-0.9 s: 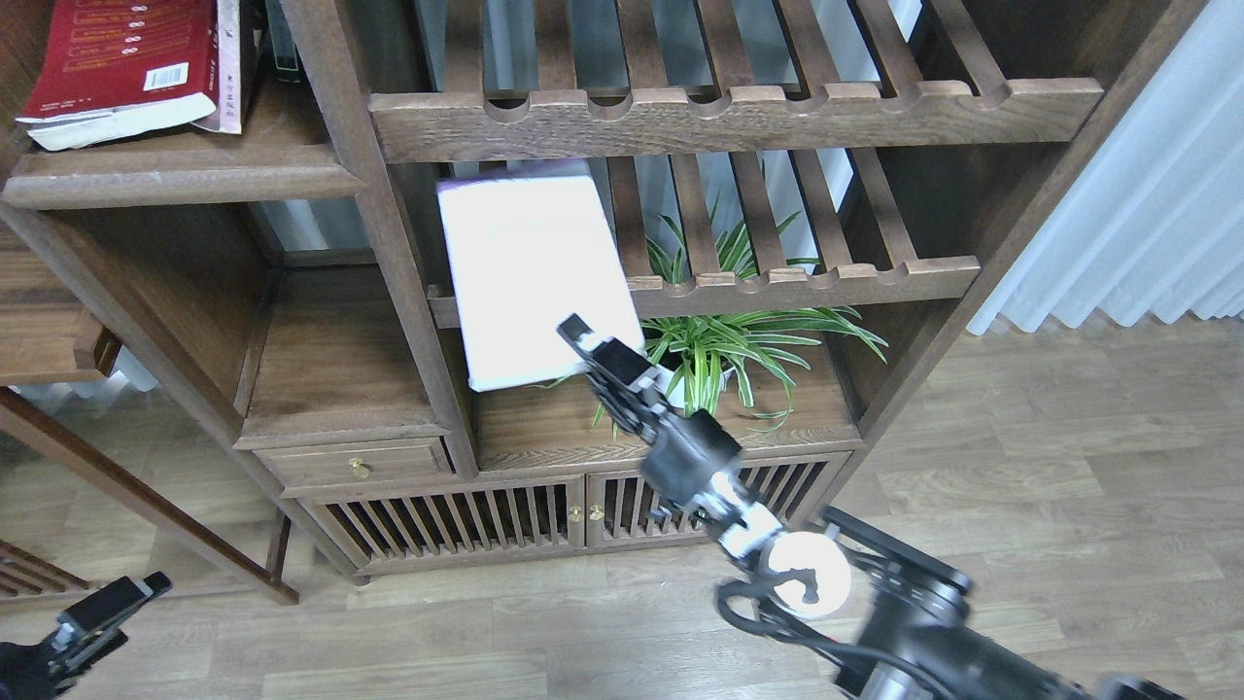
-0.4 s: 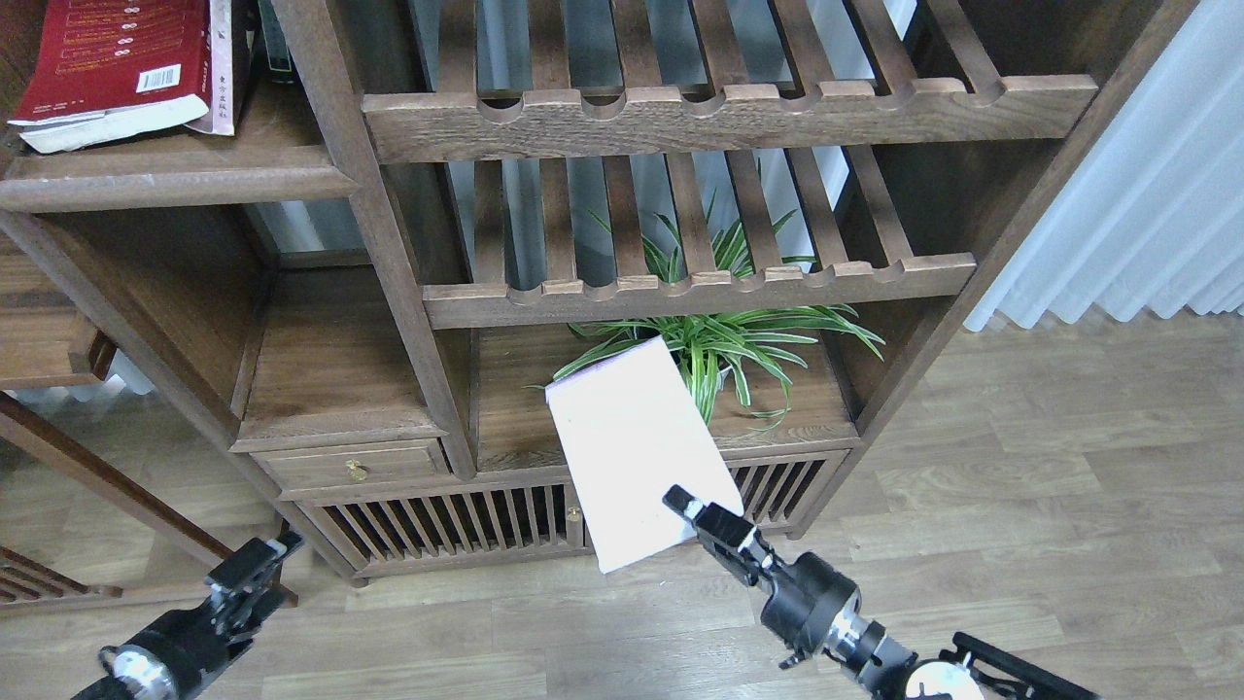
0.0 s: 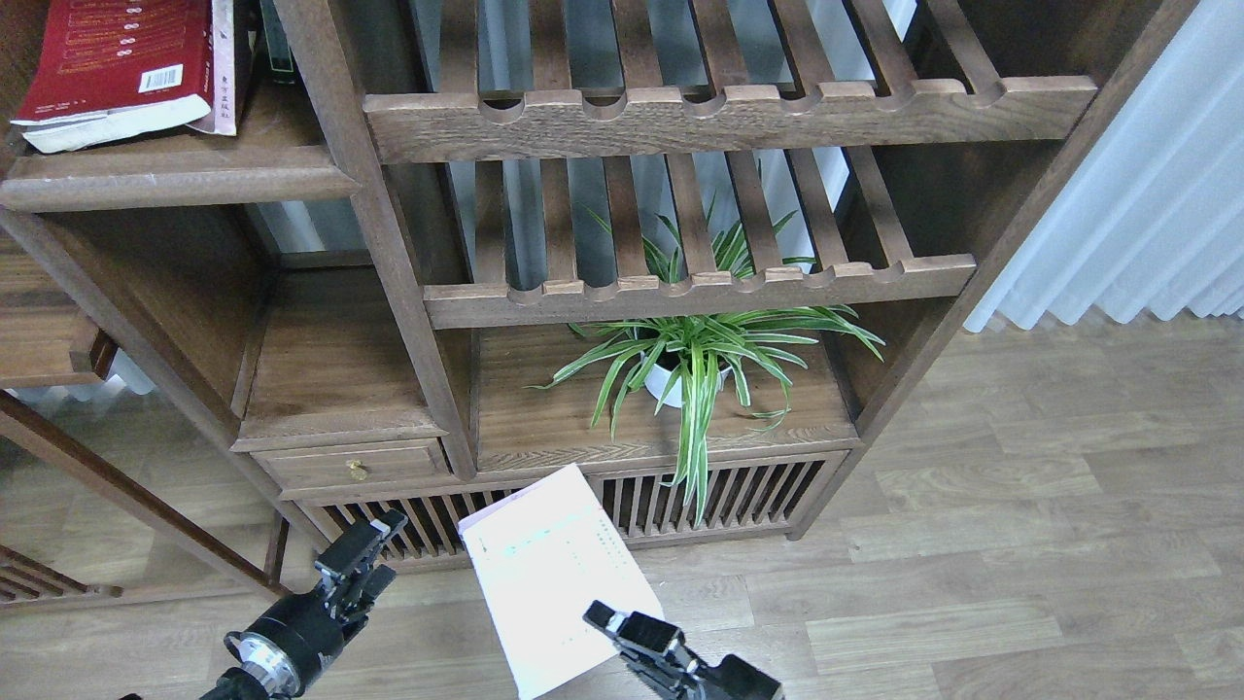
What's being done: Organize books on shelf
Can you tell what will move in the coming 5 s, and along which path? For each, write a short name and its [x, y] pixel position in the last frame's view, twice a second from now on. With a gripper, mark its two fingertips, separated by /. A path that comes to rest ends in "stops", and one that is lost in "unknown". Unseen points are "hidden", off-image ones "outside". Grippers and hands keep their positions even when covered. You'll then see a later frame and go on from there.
white paperback book: [560, 579] [527, 612] [494, 588] [461, 564] [312, 455] [139, 288] [74, 151] [20, 56] [62, 14] [98, 5] [128, 2]
robot's left gripper: [381, 524]/[443, 567] [432, 541]/[486, 588] [471, 581]/[481, 589] [467, 561]/[472, 565] [274, 395]/[280, 399] [66, 165]/[75, 171] outside outside outside outside outside
robot's right gripper: [574, 613]/[573, 614] [550, 637]/[549, 638] [550, 643]/[549, 645] [583, 617]/[531, 694] [597, 623]/outside [606, 619]/[555, 695] [623, 598]/[569, 668] [621, 600]/[567, 670] [620, 596]/[566, 666] [621, 589]/[567, 658] [623, 585]/[568, 653]

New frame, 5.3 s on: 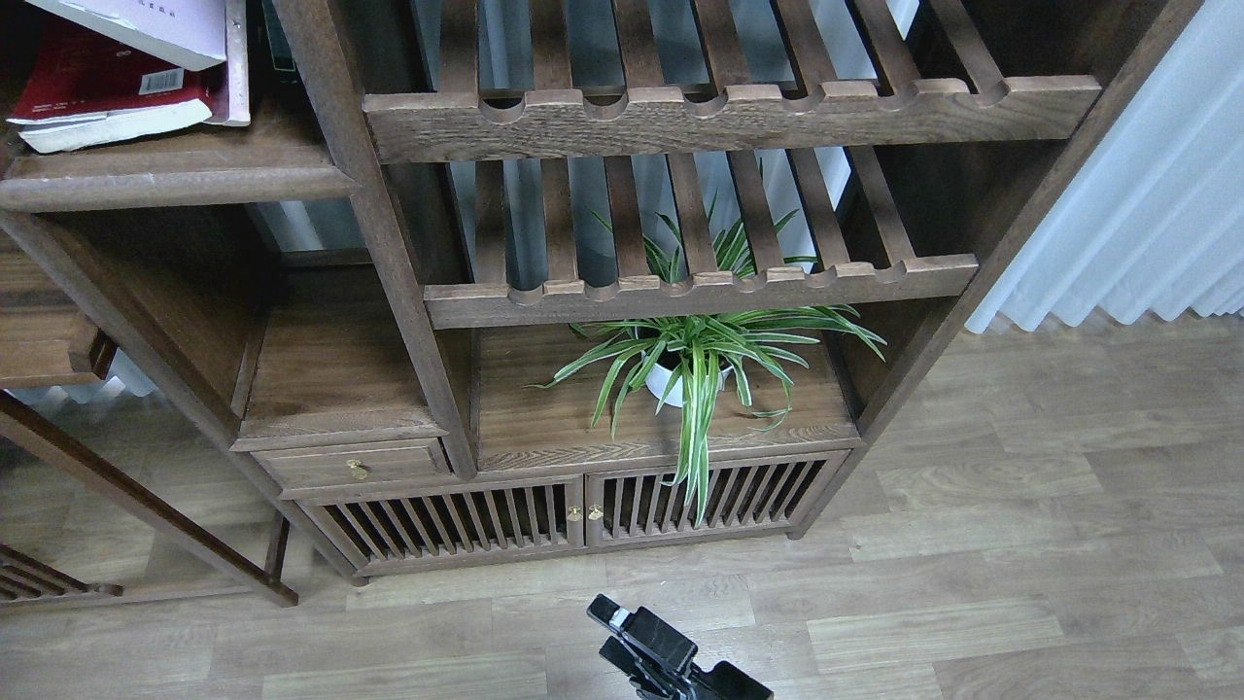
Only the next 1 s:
white paperback book: [144, 0] [192, 8] [216, 15]
robot's right gripper: [622, 584]/[567, 653] [620, 582]/[566, 651] [632, 546]/[575, 610]

